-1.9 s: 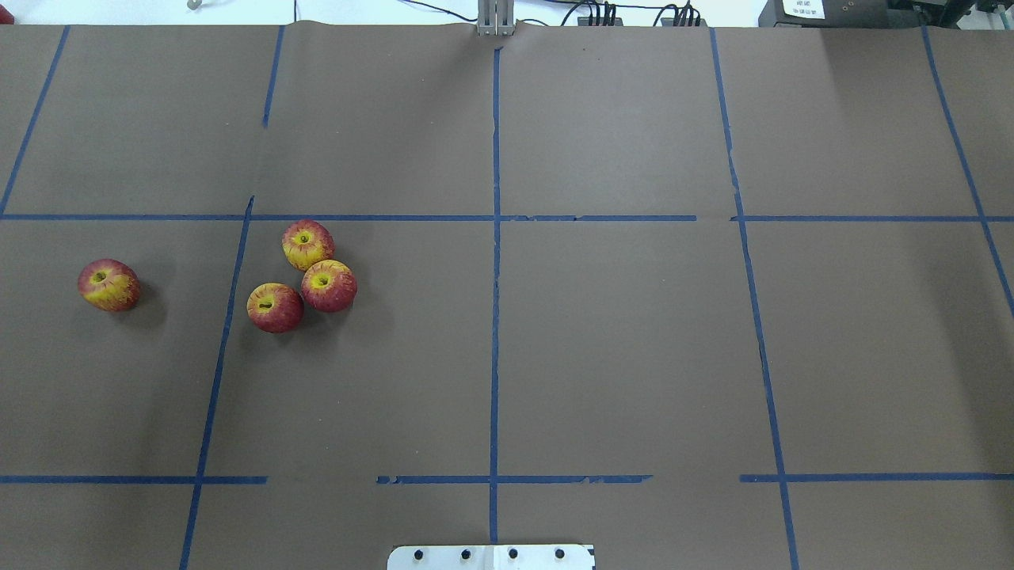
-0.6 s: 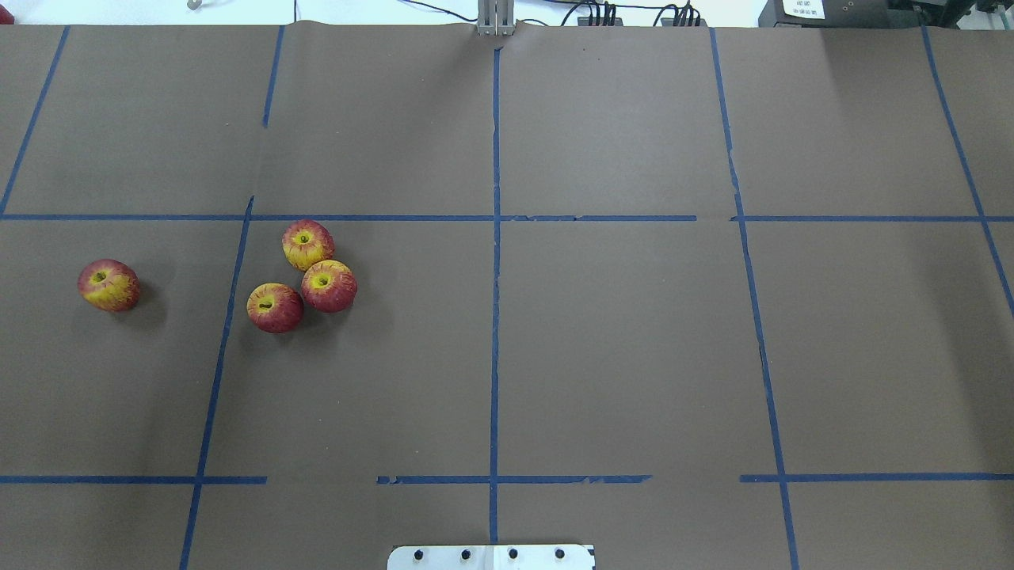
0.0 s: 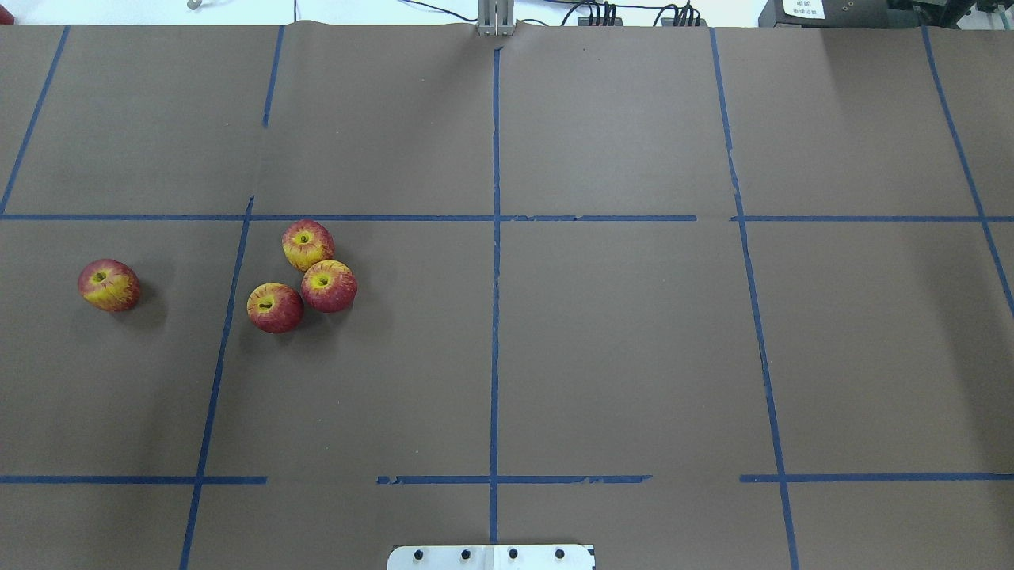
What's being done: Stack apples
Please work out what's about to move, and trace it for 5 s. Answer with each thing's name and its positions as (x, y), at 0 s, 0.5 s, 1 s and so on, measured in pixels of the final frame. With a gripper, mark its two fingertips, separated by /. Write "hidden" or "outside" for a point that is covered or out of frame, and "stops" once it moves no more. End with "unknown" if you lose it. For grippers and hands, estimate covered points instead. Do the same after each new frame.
red-yellow apple: (109, 285) (109, 285) (109, 285) (109, 285) (109, 285) (109, 285) (109, 285) (108, 285) (110, 283) (130, 272) (230, 235)
robot's left gripper: outside outside outside outside/(25, 241) (30, 259)/(82, 271) (66, 266)/(115, 280) (89, 279)/(137, 292) (89, 278)/(138, 291) (98, 278)/(141, 290) (139, 255)/(179, 259) (216, 233)/(259, 226)

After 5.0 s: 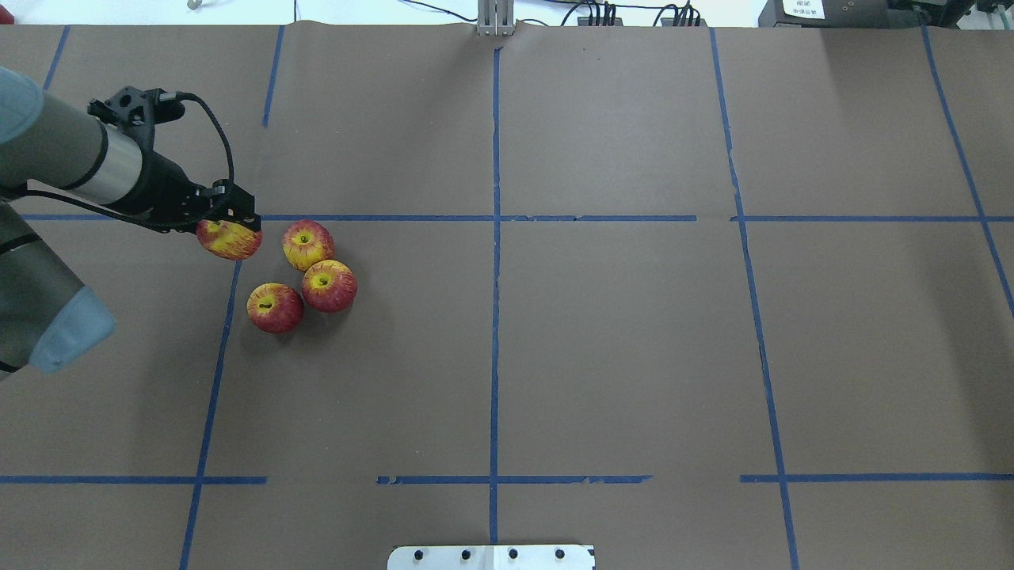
red-yellow apple: (230, 234) (261, 251) (274, 263) stops
robot's left gripper: (215, 232)/(257, 225) (249, 252)/(291, 245) (259, 264)/(303, 256) (262, 263)/(306, 255) (268, 262)/(312, 255) (261, 263)/(314, 254) (228, 235)/(287, 225) (31, 194)/(97, 200) outside outside outside

